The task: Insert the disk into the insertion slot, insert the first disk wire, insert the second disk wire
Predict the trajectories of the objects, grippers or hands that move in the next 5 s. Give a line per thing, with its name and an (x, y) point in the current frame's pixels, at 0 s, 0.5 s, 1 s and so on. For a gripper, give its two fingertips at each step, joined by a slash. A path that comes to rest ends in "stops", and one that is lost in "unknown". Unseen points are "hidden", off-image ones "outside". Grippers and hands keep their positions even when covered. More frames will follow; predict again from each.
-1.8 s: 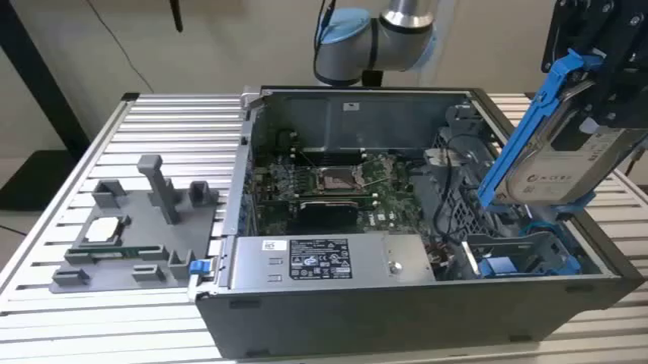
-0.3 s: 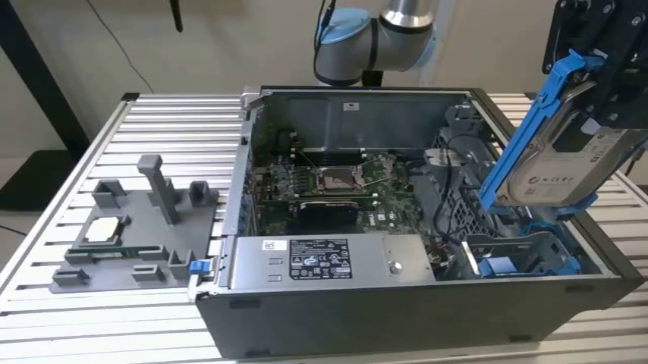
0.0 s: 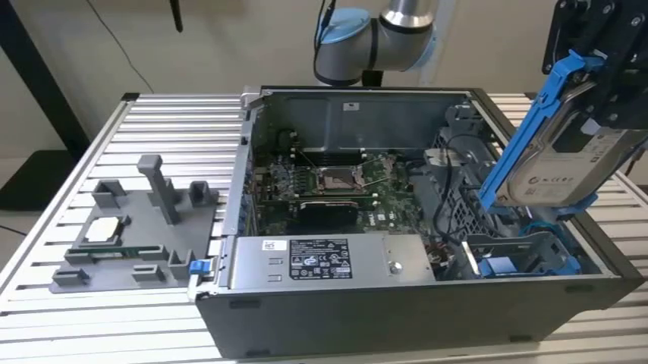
hard disk in blue caddy: (576, 141) (574, 146) (572, 151) (571, 154) (569, 157) (569, 158) (568, 160) (567, 163) (567, 168) (567, 173) (567, 177)
gripper: (555, 141)/(555, 141) (553, 145)/(553, 145) (550, 150)/(550, 150) (548, 154)/(548, 154) (547, 157)/(547, 157) (546, 158)/(546, 158) (546, 159)/(546, 159) (544, 162)/(544, 162) (544, 167)/(544, 167) (545, 172)/(545, 172) (546, 176)/(546, 176)

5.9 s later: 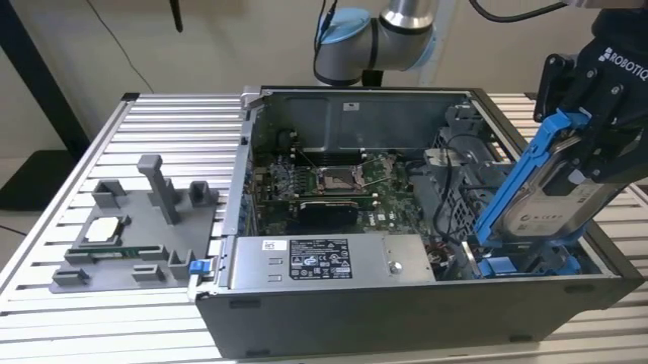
hard disk in blue caddy: (568, 184) (564, 189) (559, 193) (556, 196) (554, 197) (553, 199) (552, 201) (550, 204) (548, 208) (545, 213) (542, 218)
gripper: (545, 184)/(545, 184) (543, 189)/(543, 189) (540, 194)/(540, 194) (537, 196)/(537, 196) (535, 197)/(535, 197) (535, 199)/(535, 199) (534, 201)/(534, 201) (534, 202)/(534, 202) (531, 207)/(531, 207) (527, 213)/(527, 213) (511, 178)/(557, 240)

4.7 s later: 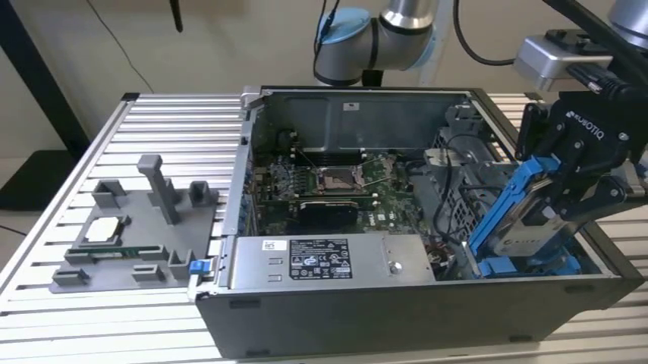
hard disk in blue caddy: (544, 214) (540, 220) (537, 225) (537, 226) (537, 226) (534, 229) (526, 237) (518, 246) (511, 254) (503, 263) (503, 263)
gripper: (526, 214)/(526, 214) (511, 178)/(557, 240) (513, 174)/(560, 236) (512, 176)/(559, 238) (525, 215)/(525, 215) (526, 213)/(526, 213) (520, 200)/(536, 223) (511, 176)/(557, 238) (513, 168)/(559, 229) (506, 159)/(549, 217) (501, 157)/(541, 214)

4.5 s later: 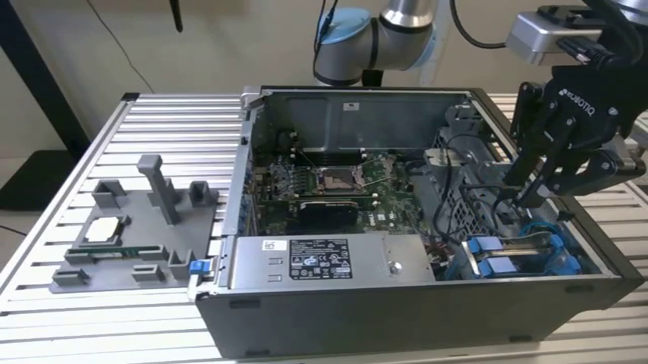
gripper: (506, 159)/(549, 217) (501, 157)/(541, 214) (509, 193)/(509, 193) (507, 194)/(507, 194) (507, 194)/(507, 194) (507, 194)/(507, 194) (507, 195)/(507, 195) (508, 198)/(508, 198) (509, 201)/(509, 201) (514, 206)/(514, 206) (519, 210)/(519, 210)

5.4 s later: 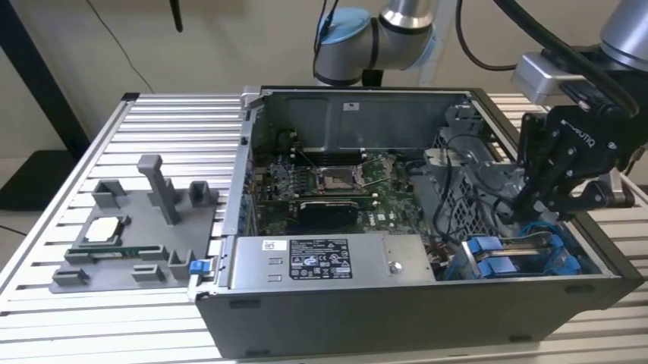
gripper: (522, 214)/(522, 214) (527, 218)/(527, 218) (529, 219)/(529, 219) (529, 220)/(529, 220) (531, 222)/(531, 222) (534, 224)/(534, 224) (534, 224)/(534, 224) (534, 225)/(534, 225) stops

